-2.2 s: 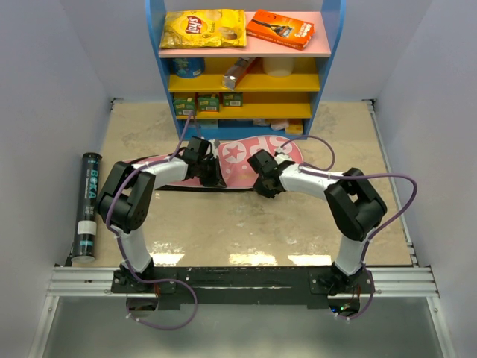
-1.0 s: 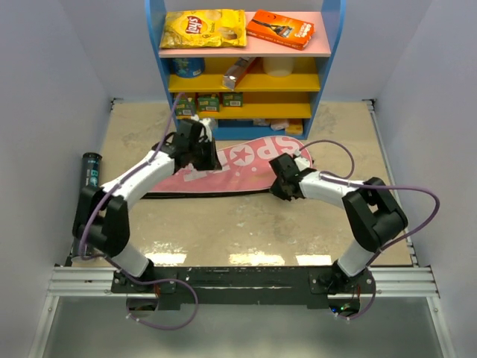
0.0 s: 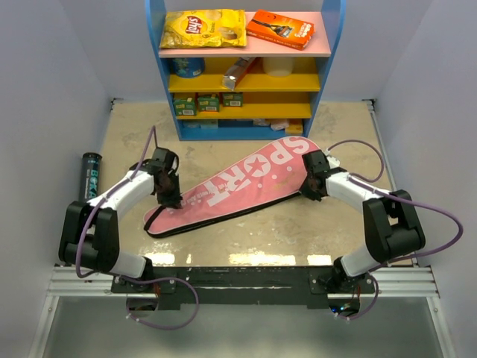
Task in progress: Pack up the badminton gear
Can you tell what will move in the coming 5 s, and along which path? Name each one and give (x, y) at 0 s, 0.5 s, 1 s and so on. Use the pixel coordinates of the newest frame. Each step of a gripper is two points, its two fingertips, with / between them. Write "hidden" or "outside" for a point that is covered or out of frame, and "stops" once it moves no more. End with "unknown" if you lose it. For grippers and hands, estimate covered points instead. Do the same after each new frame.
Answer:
pink racket bag: (243, 185) (253, 188) (263, 186) (271, 185) (267, 186) (267, 186) (267, 186) (267, 186) (267, 186) (267, 186) (263, 185)
robot's left gripper: (179, 207)/(181, 207) (192, 213)/(194, 213) (203, 210)/(205, 210) (210, 207)/(212, 207) (210, 195)/(213, 194) (243, 205)/(245, 205) stops
robot's right gripper: (306, 195)/(306, 195) (299, 199)/(299, 199) (259, 219)/(259, 219) (241, 217)/(241, 217) (317, 184)/(324, 189) (337, 192)/(345, 196) (335, 196)/(343, 199) (332, 196)/(339, 199) (335, 194)/(337, 195) (336, 193)/(336, 193) (326, 194)/(326, 194)

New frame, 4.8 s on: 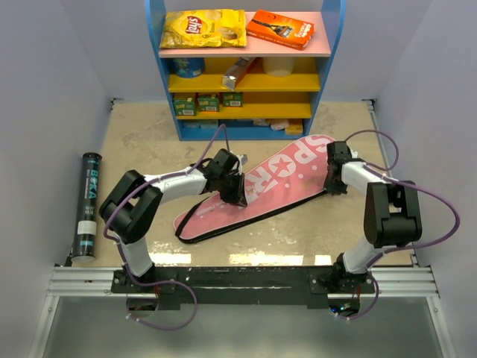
pink racket bag: (267, 186) (254, 183) (249, 182) (246, 182) (250, 178) (250, 177) (250, 177) (250, 177) (250, 177) (254, 177) (271, 177)
robot's left gripper: (244, 204)/(246, 204) (243, 204)/(244, 204) (243, 204)/(244, 204) (224, 165)/(228, 164) (177, 197)/(183, 197) (172, 207)/(180, 206) (173, 209)/(181, 209) (176, 212)/(182, 214) (176, 212)/(182, 214) (177, 211)/(183, 213) (183, 187)/(189, 186)
robot's right gripper: (332, 193)/(332, 193) (286, 205)/(286, 205) (268, 211)/(268, 211) (262, 212)/(262, 212) (279, 202)/(279, 202) (279, 202)/(279, 202) (278, 201)/(278, 201) (278, 202)/(278, 202) (241, 213)/(241, 213) (209, 221)/(209, 221) (214, 221)/(214, 221)

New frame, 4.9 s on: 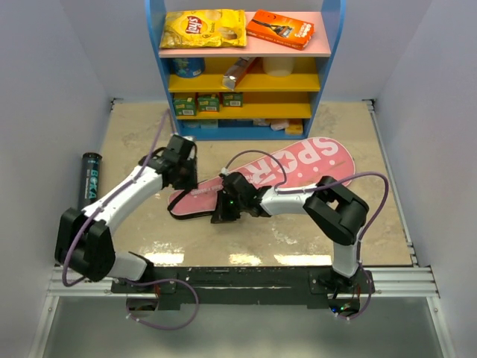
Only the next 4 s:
pink racket bag: (271, 177) (277, 177) (287, 181) (296, 189) (303, 202) (308, 208) stops
robot's left gripper: (190, 188)/(197, 187) (172, 213)/(178, 211) (182, 211)/(187, 209) (190, 212)/(194, 210) (194, 213)/(197, 212) (194, 212)/(198, 211) (196, 216)/(200, 215) (188, 180)/(202, 178) (158, 152)/(185, 149)
robot's right gripper: (212, 222)/(212, 222) (224, 220)/(224, 220) (223, 223)/(223, 223) (198, 232)/(198, 232) (191, 229)/(191, 229) (192, 227)/(198, 227) (198, 215)/(219, 212) (256, 174)/(283, 174) (275, 145)/(304, 147)

